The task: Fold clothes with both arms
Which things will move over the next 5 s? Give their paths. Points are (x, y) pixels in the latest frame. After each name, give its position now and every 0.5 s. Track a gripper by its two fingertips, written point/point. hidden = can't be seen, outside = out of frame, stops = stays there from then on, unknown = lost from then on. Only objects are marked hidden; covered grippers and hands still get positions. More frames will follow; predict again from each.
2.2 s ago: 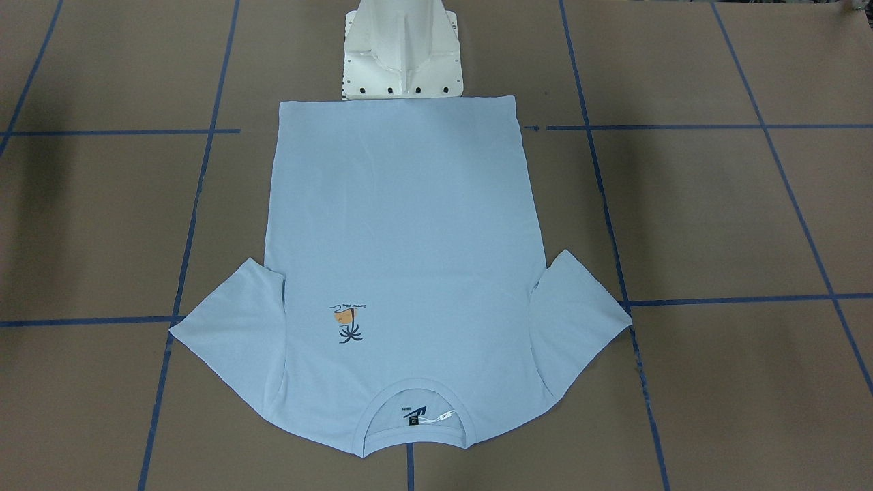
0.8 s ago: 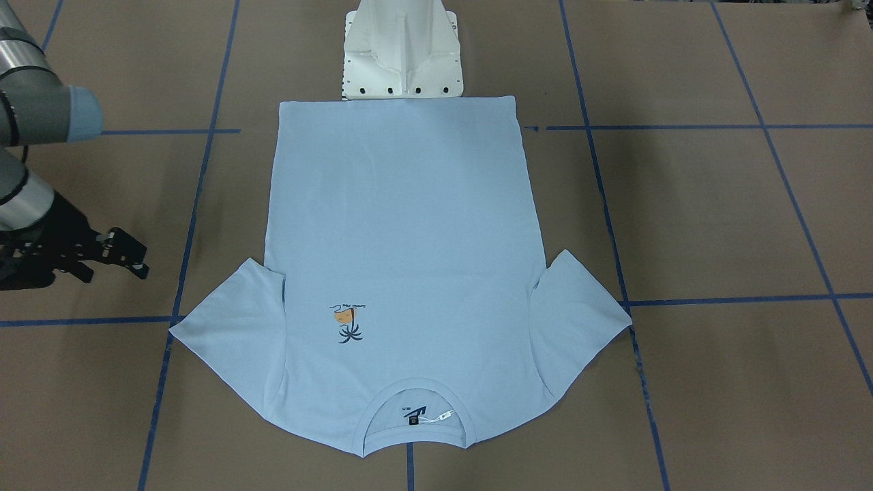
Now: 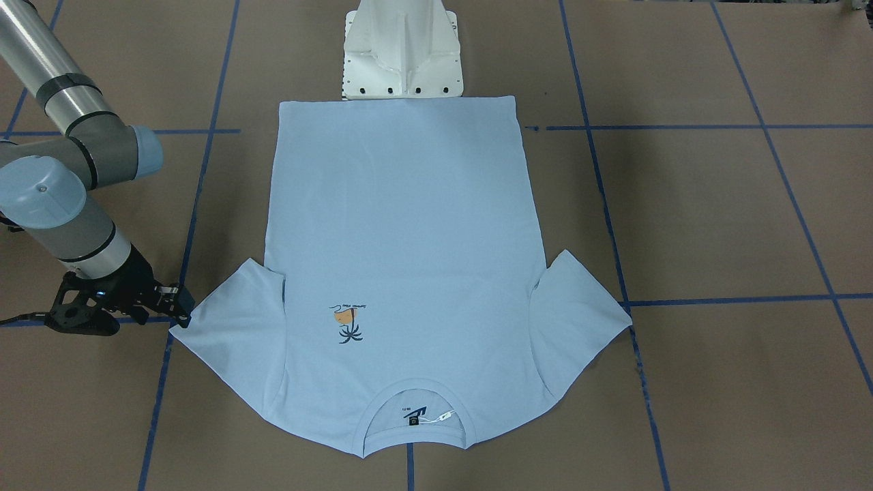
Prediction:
robot's left gripper: outside outside outside outside outside outside outside (850, 238)/(800, 223) (722, 291)/(673, 285) (657, 321)/(612, 319) (643, 327)/(605, 326)
robot's right gripper: (188, 322)/(146, 320) (184, 330)/(155, 327) (187, 329)/(161, 327) (185, 327)/(174, 326) (198, 328)/(198, 328) (288, 324)/(288, 324) (375, 332)/(361, 331) (367, 300)/(320, 303) (219, 273)/(173, 273) (144, 220)/(101, 223) (138, 212)/(95, 215)

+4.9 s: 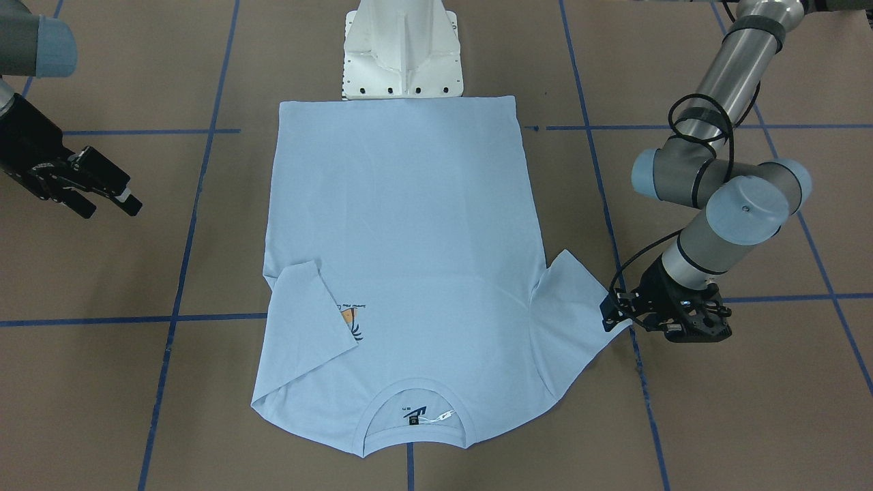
robot's left gripper: (645, 327)/(605, 327) (644, 324)/(613, 324) (631, 322)/(615, 322) (616, 318)/(615, 318) (560, 290)/(560, 290) (495, 316)/(494, 316) (461, 314)/(445, 315) (498, 223)/(455, 217) (532, 177)/(492, 166) (539, 174)/(499, 164) (540, 174)/(500, 164)
robot's right gripper: (138, 212)/(95, 215) (139, 211)/(96, 215) (139, 208)/(96, 212) (138, 204)/(95, 208) (136, 203)/(94, 207) (136, 202)/(93, 206) (140, 201)/(97, 205) (214, 198)/(174, 196) (292, 141)/(254, 132) (311, 100)/(279, 86) (307, 103)/(281, 85)

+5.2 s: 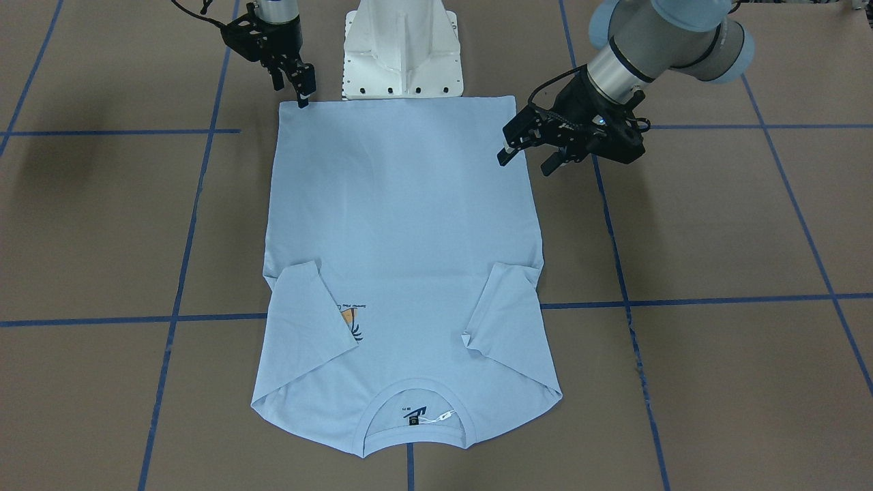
robot's left gripper: (540, 174)/(500, 164) (540, 174)/(500, 164) (542, 173)/(502, 163) (544, 173)/(504, 163) (544, 172)/(504, 162) (553, 162)/(516, 159) (531, 112)/(498, 120) (525, 103)/(498, 112) (523, 108)/(500, 116) (517, 103)/(498, 110) (517, 101)/(500, 107)
robot's right gripper: (304, 108)/(280, 90) (299, 112)/(278, 97) (297, 112)/(278, 99) (295, 111)/(282, 101) (289, 106)/(289, 106) (294, 99)/(294, 99) stops

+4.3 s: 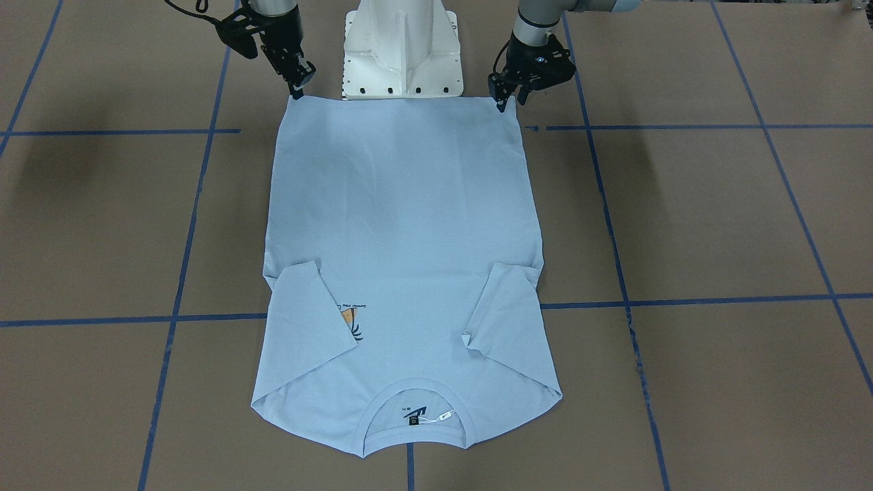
light blue T-shirt: (405, 277) (405, 277) (405, 274) (405, 266) (404, 258) (405, 264) (410, 309) (413, 322) stops
robot's left gripper: (518, 106)/(499, 112) (517, 101)/(498, 107) (510, 98)/(501, 101) (497, 82)/(497, 83) (496, 51)/(495, 51) (520, 156)/(519, 156) (562, 276)/(562, 276) (578, 350)/(577, 350) (575, 379)/(571, 380) (587, 374)/(572, 378) (591, 359)/(576, 363)
robot's right gripper: (298, 99)/(298, 99) (298, 99)/(298, 99) (298, 99)/(298, 99) (299, 93)/(299, 93) (282, 58)/(282, 58) (270, 142)/(270, 142) (252, 284)/(252, 284) (262, 357)/(262, 357) (265, 380)/(264, 379) (273, 373)/(261, 367) (286, 271)/(266, 261)

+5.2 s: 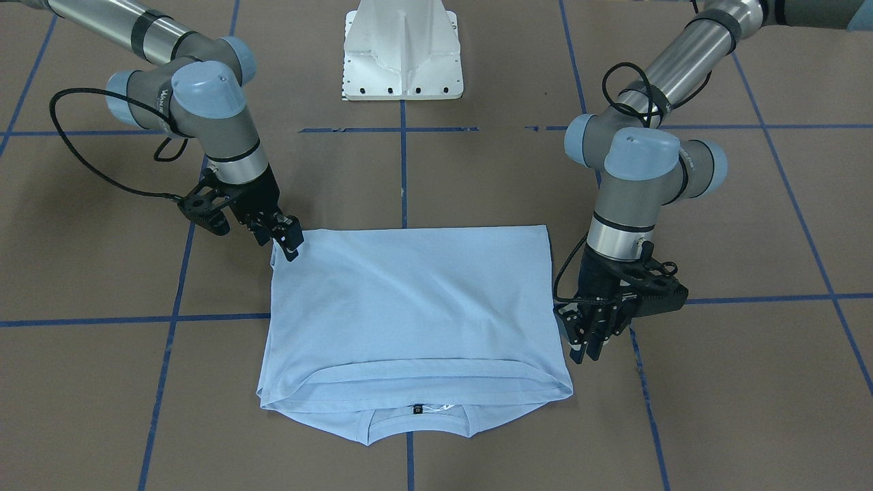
light blue T-shirt: (415, 329) (414, 326) (413, 324) (412, 322) (388, 278) (367, 239) (358, 219) (349, 200) stops
robot's left gripper: (591, 358)/(576, 361) (589, 357)/(574, 361) (589, 358)/(574, 361) (586, 356)/(571, 359) (564, 329)/(550, 330) (534, 245)/(521, 245) (499, 156)/(482, 157) (477, 164)/(456, 169) (486, 178)/(465, 185) (493, 179)/(473, 187) (486, 185)/(486, 185)
robot's right gripper: (290, 259)/(269, 248) (285, 250)/(262, 236) (285, 242)/(274, 235) (283, 220)/(282, 219) (287, 132)/(287, 132) (288, 49)/(285, 48) (290, 64)/(261, 53) (257, 128)/(225, 116) (251, 148)/(218, 135) stops

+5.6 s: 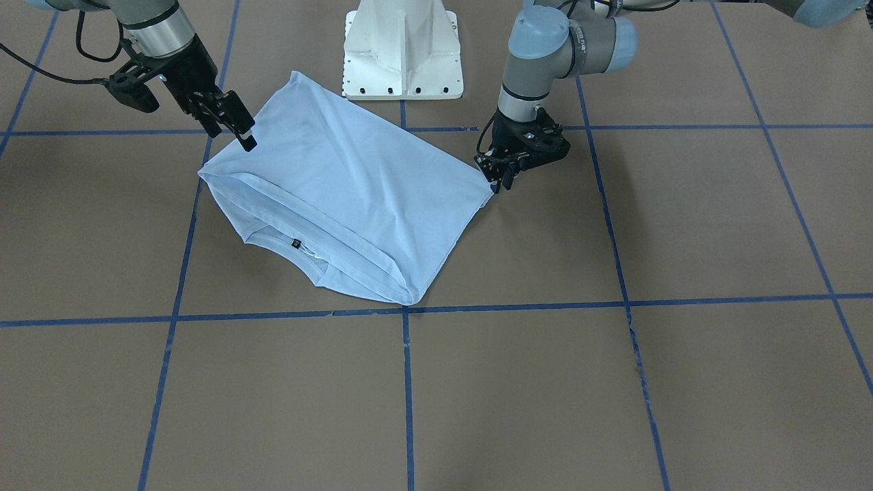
light blue T-shirt: (346, 195) (346, 195) (346, 195) (346, 195) (348, 198) (368, 228) (387, 258) (405, 288) stops
robot's left gripper: (501, 191)/(498, 192) (505, 184)/(484, 192) (504, 186)/(483, 193) (500, 185)/(485, 191) (490, 183)/(489, 184) (520, 221)/(519, 221) (510, 342)/(509, 342) (500, 380)/(494, 381) (522, 317)/(500, 320) (527, 311)/(504, 314) (529, 310)/(508, 314)
robot's right gripper: (252, 150)/(219, 138) (253, 150)/(220, 138) (253, 150)/(220, 138) (253, 150)/(220, 137) (253, 151)/(220, 138) (256, 152)/(224, 140) (274, 150)/(242, 140) (297, 161)/(263, 151) (335, 165)/(298, 158) (345, 166)/(312, 168) (351, 176)/(324, 179)

